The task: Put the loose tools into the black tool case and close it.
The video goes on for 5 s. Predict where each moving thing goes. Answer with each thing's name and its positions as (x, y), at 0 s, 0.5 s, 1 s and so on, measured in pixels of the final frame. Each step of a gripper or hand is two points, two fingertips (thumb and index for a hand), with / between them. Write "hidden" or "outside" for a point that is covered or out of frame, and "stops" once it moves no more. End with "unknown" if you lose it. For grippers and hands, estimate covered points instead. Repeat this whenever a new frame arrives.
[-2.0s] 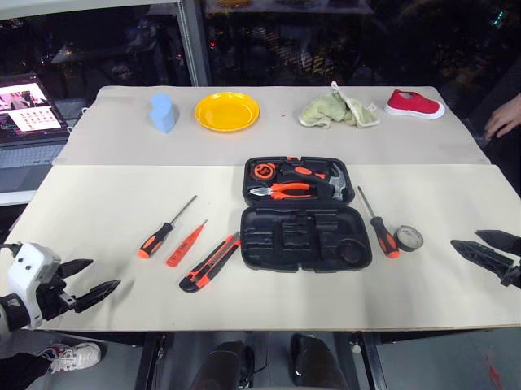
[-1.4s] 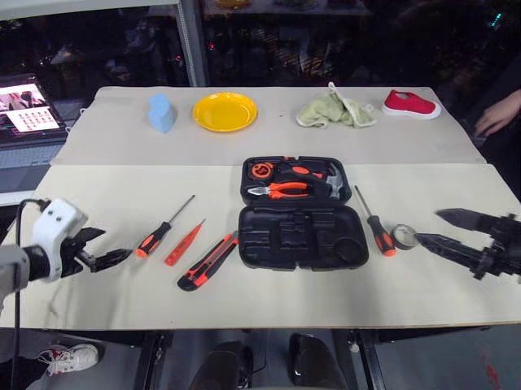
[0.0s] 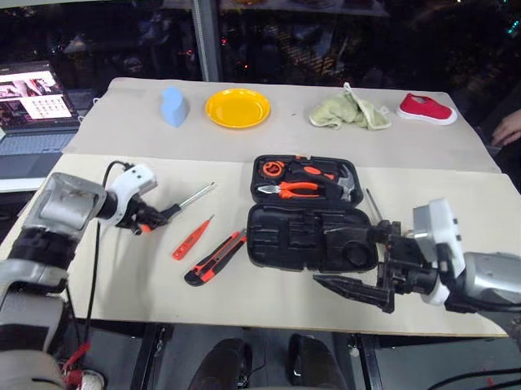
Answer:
black and orange screwdriver: (173, 210) (273, 194) (296, 211) (299, 210) (299, 208) (300, 210) (302, 211) (301, 212) (287, 212) (293, 214) (291, 213)
black and orange screwdriver: (385, 227) (387, 226) (386, 225) (388, 226) (388, 226) (388, 226) (389, 228) (388, 228) (371, 223) (382, 227) (379, 226)
left gripper: (158, 213)/(168, 222) (255, 194)/(257, 203) (281, 207)/(279, 216) (284, 207)/(280, 224) (289, 203)/(284, 215) (298, 203)/(295, 207) (302, 208)/(299, 212) (303, 210)/(300, 214) (287, 205)/(275, 246) (291, 206)/(282, 247) (282, 202)/(277, 242)
right gripper: (324, 232)/(313, 277) (345, 236)/(325, 274) (394, 227)/(361, 252) (399, 225)/(366, 247) (401, 224)/(368, 245) (400, 223)/(367, 244) (398, 225)/(365, 246) (400, 227)/(366, 247) (511, 314)/(476, 305) (428, 245)/(394, 249) (401, 256)/(370, 258)
human hand: (501, 145)/(492, 144) (497, 141)/(487, 141) (497, 142)/(487, 142) (499, 145)/(490, 145) (500, 145)/(490, 145) (499, 145)/(490, 145) (500, 147)/(490, 147) (498, 149)/(488, 149) (475, 141)/(466, 141) (496, 138)/(486, 140) (493, 138)/(483, 139)

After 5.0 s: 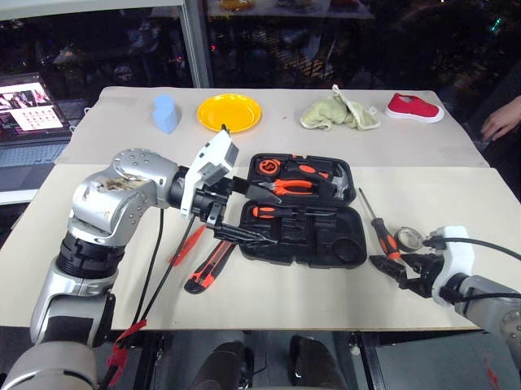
black and orange screwdriver: (379, 226) (372, 223) (395, 196) (359, 204) (322, 213) (308, 217) (311, 219) (309, 219) (306, 220) stops
left gripper: (282, 202)/(277, 242) (282, 199)/(277, 241) (275, 193)/(274, 233) (258, 196)/(256, 237) (240, 199)/(239, 241) (234, 198)/(233, 241) (238, 192)/(236, 235) (237, 192)/(236, 233) (237, 192)/(237, 233) stops
right gripper: (401, 256)/(370, 258) (392, 245)/(369, 249) (415, 223)/(398, 227) (383, 216)/(372, 225) (350, 209)/(346, 223) (338, 207)/(336, 224) (338, 207)/(333, 226) (317, 192)/(306, 221) (303, 207)/(300, 214) (299, 211)/(297, 216) (299, 211)/(297, 216)
human hand: (493, 138)/(483, 139) (484, 136)/(474, 138) (497, 154)/(485, 154) (493, 153)/(483, 152) (489, 152)/(480, 149) (489, 151)/(481, 148) (487, 149)/(479, 146) (484, 149)/(476, 146) (499, 151)/(490, 148) (491, 150)/(482, 147) (486, 151)/(478, 149)

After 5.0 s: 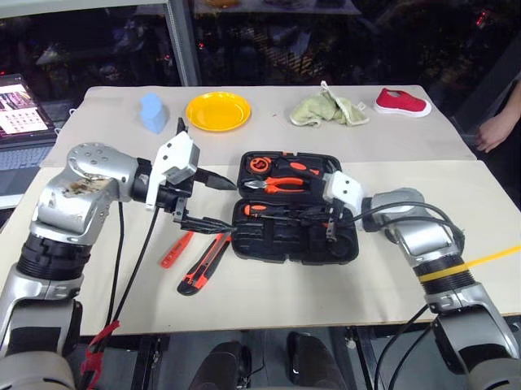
black and orange screwdriver: (283, 210) (283, 210) (283, 210) (285, 210) (286, 210) (287, 210) (288, 210) stops
black and orange screwdriver: (304, 220) (303, 221) (304, 220) (305, 220) (306, 220) (307, 220) (309, 220) stops
orange voltage tester pen: (179, 245) (179, 245) (179, 245) (180, 245) (182, 244) (186, 243) (182, 222) (262, 210) (275, 223) stops
orange and black utility knife: (204, 265) (204, 264) (204, 264) (205, 263) (206, 262) (207, 262) (208, 260) stops
left gripper: (237, 188)/(237, 229) (244, 188)/(242, 227) (218, 205)/(221, 240) (194, 215)/(206, 242) (173, 224)/(191, 245) (174, 242)/(182, 251) (171, 221)/(178, 230) (252, 205)/(252, 214) (265, 217)/(264, 226) (260, 214)/(252, 232) (271, 197)/(271, 215)
right gripper: (299, 211)/(297, 216) (295, 211)/(293, 216) (321, 218)/(315, 231) (307, 223)/(300, 253) (294, 227)/(285, 271) (293, 223)/(282, 265) (305, 222)/(291, 261) (326, 223)/(306, 256) (313, 220)/(291, 254) (299, 222)/(278, 253) (316, 218)/(295, 248)
human hand: (486, 151)/(478, 149) (484, 153)/(475, 149) (480, 148)/(472, 145) outside outside outside outside outside outside outside (517, 184)/(508, 180)

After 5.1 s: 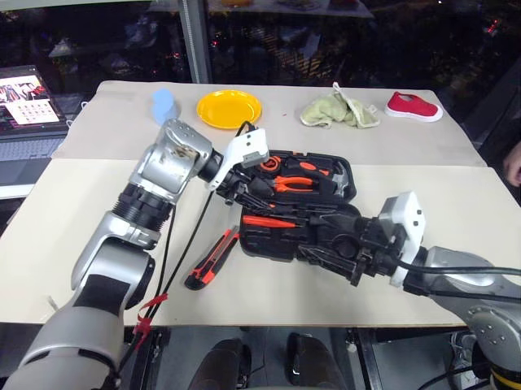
left gripper: (274, 193)/(274, 211) (265, 206)/(264, 214) (264, 211)/(263, 221) (265, 215)/(263, 223) (268, 216)/(266, 224) (268, 214)/(265, 223) (266, 204)/(263, 219) (274, 208)/(272, 214) (278, 210)/(276, 215) (278, 214)/(276, 218) (275, 215)/(273, 219)
right gripper: (320, 217)/(298, 247) (335, 218)/(312, 246) (335, 218)/(310, 244) (336, 217)/(311, 243) (338, 216)/(313, 241) (338, 217)/(314, 242) (339, 220)/(314, 245) stops
human hand: (517, 184)/(508, 180) (504, 183)/(492, 167) outside outside outside outside outside outside outside outside outside

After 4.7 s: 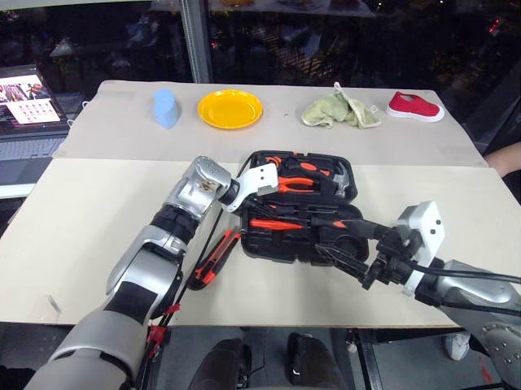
left gripper: (278, 214)/(276, 219) (273, 215)/(271, 219) (271, 213)/(268, 218) (276, 212)/(273, 217) (278, 219)/(276, 224) (274, 224)/(271, 229) (276, 222)/(274, 227) (278, 220)/(275, 225) (276, 220)/(274, 225) (265, 215)/(264, 224) (191, 223)/(197, 247)
right gripper: (341, 222)/(315, 245) (341, 222)/(315, 245) (340, 221)/(314, 245) (339, 221)/(314, 245) (341, 223)/(315, 247) (341, 223)/(315, 247) (341, 223)/(315, 247) (341, 224)/(315, 247) (341, 224)/(314, 248) (339, 221)/(314, 245) (333, 227)/(320, 261)
human hand: outside outside outside outside outside (505, 185)/(496, 177) outside outside outside outside (511, 164)/(503, 167)

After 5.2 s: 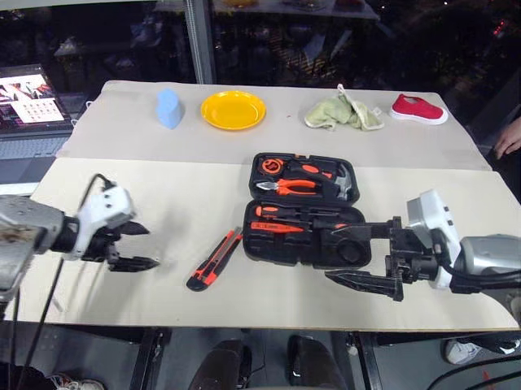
orange and black utility knife: (215, 260) (209, 260) (206, 247) (267, 239) (290, 247) stops
left gripper: (150, 232)/(160, 263) (202, 258)/(220, 283) (196, 247)/(208, 257) (253, 234)/(256, 249) (272, 241)/(275, 257) (267, 234)/(271, 262) (278, 220)/(272, 237) (269, 233)/(265, 238) (259, 235)/(256, 240) (260, 239)/(256, 243) (295, 237)/(291, 242)
right gripper: (331, 232)/(324, 274) (315, 246)/(304, 284) (322, 239)/(307, 277) (335, 245)/(319, 280) (343, 249)/(323, 283) (342, 246)/(322, 280) (343, 247)/(323, 280) (344, 247)/(324, 280) stops
human hand: (506, 153)/(497, 157) (515, 140)/(505, 145) (509, 142)/(499, 148) (505, 141)/(494, 147) (501, 144)/(491, 148) (501, 143)/(490, 145) (500, 143)/(489, 145) (496, 145)/(485, 145) (498, 145)/(488, 146) (493, 145)/(483, 145) (488, 144)/(479, 142)

